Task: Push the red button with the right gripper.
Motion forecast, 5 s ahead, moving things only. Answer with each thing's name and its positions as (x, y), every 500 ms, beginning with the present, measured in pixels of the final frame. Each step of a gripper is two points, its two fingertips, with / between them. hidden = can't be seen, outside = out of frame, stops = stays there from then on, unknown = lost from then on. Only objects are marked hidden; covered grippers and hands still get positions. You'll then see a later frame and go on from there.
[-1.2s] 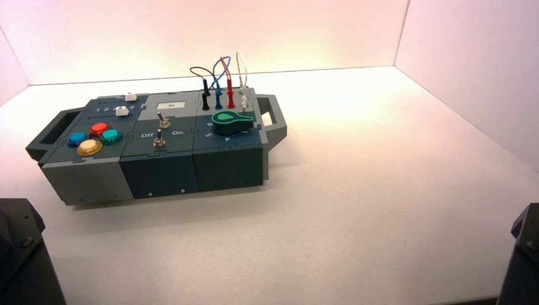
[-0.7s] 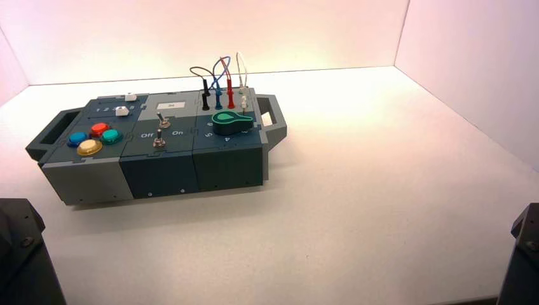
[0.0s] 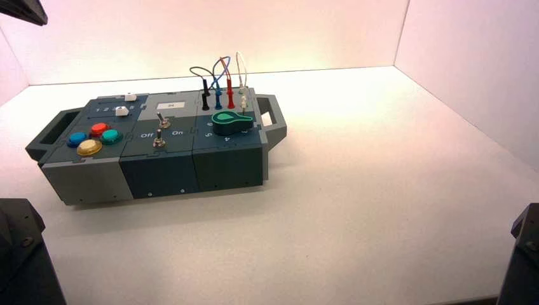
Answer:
grey control box with buttons, switches and wires: (160, 142) (160, 142) (160, 142) (160, 142) (165, 142) (177, 139) (189, 137) (216, 133) (241, 131) (246, 131) (246, 131)
left gripper: (41, 25)/(46, 23) (44, 53)/(49, 50) (46, 80)/(51, 78) (51, 106)/(56, 104) (59, 122)/(64, 121) (74, 125)/(79, 123) (89, 128)/(94, 126) (118, 126)/(123, 124) (144, 124)/(149, 122) (150, 116)/(155, 115) (139, 83)/(144, 82)

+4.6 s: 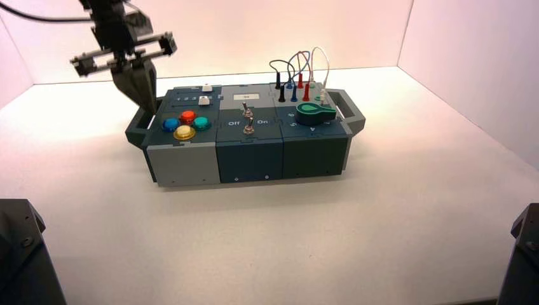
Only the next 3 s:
left gripper: (151, 115)/(156, 113) (136, 75)/(141, 74) (121, 36)/(126, 35) (98, 36)/(103, 34) (74, 35)/(79, 32) (52, 33)/(58, 31) (41, 29)/(46, 26)
right gripper: outside outside outside outside (209, 73)/(214, 74) (201, 85)/(205, 86) (189, 103)/(193, 104)

